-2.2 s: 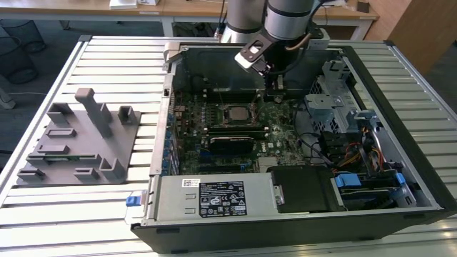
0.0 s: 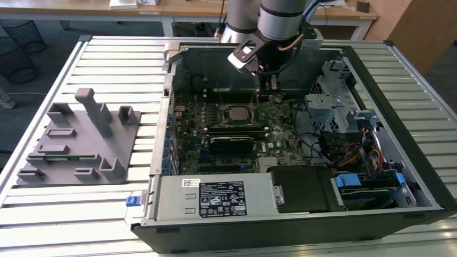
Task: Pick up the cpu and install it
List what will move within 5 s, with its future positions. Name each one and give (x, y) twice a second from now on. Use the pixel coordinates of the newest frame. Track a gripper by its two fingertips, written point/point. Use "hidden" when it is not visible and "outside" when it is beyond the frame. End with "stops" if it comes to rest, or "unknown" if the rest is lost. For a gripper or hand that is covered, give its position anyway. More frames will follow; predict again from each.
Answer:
gripper: (262, 107)/(262, 107) (262, 107)/(262, 107) (261, 107)/(261, 107) (261, 107)/(261, 107) (261, 108)/(261, 108) (260, 109)/(260, 109) (256, 111)/(256, 111) (251, 112)/(251, 112) (250, 112)/(250, 112) (248, 112)/(248, 112) (244, 112)/(244, 112)

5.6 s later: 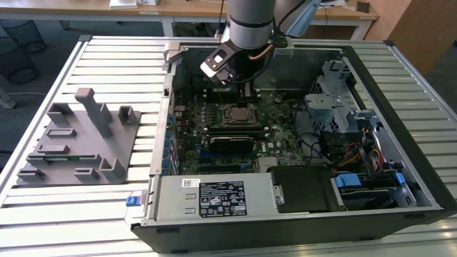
gripper: (241, 113)/(241, 113) (241, 113)/(241, 113) (239, 114)/(239, 113) (236, 115)/(236, 115) (234, 117)/(234, 117) (232, 118)/(232, 118) stops

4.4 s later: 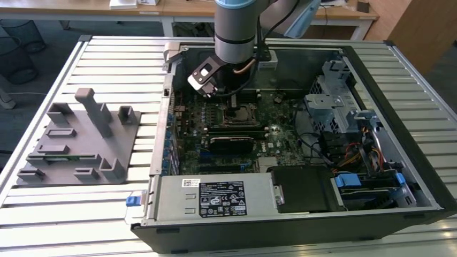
gripper: (230, 122)/(230, 121) (230, 120)/(230, 120) (230, 119)/(230, 119) (231, 119)/(231, 119) (234, 119)/(234, 119) (237, 119)/(237, 119) stops

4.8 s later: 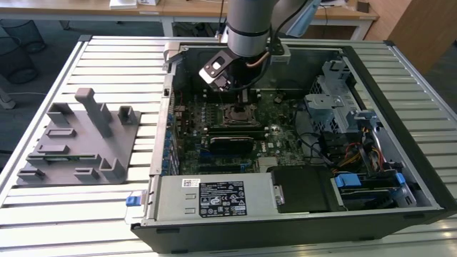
gripper: (239, 117)/(239, 117) (239, 116)/(239, 116) (239, 116)/(239, 115) (239, 115)/(239, 114) (239, 114)/(239, 113) (239, 112)/(239, 112) (239, 110)/(239, 109) (240, 107)/(240, 106) (240, 103)/(240, 103) (240, 100)/(240, 100) (241, 97)/(241, 97)

